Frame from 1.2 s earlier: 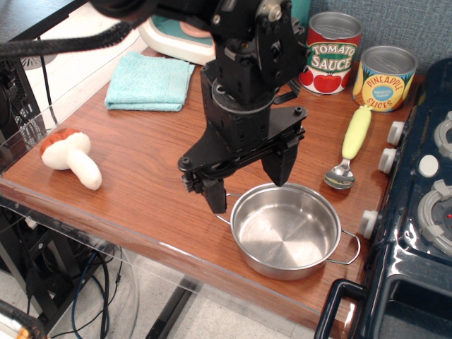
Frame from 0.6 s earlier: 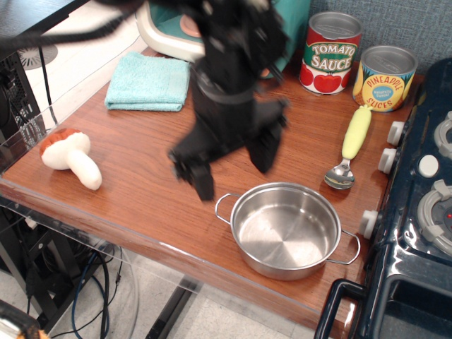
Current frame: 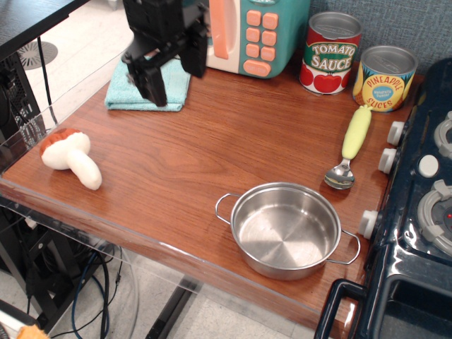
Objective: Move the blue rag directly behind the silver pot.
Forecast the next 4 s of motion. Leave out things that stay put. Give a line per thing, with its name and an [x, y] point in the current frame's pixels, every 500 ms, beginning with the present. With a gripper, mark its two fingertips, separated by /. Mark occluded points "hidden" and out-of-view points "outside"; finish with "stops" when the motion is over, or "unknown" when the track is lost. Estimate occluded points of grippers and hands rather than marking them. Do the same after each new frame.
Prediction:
light blue folded rag: [150, 83] [150, 83] [150, 83] [150, 84] [199, 108] [251, 134] [269, 142] [287, 151] [298, 155]
spoon with yellow-green handle: [351, 148] [351, 148] [351, 148] [351, 148] [351, 148] [352, 148] [355, 149] [358, 150] [359, 151]
black robot gripper: [160, 105]/[198, 76] [139, 79]/[165, 55] [139, 92]/[162, 71] [139, 100]/[160, 79] [187, 125]/[210, 104] [238, 148]/[264, 125] [253, 133]/[282, 110] [268, 119]/[300, 95] [275, 90]/[310, 62]

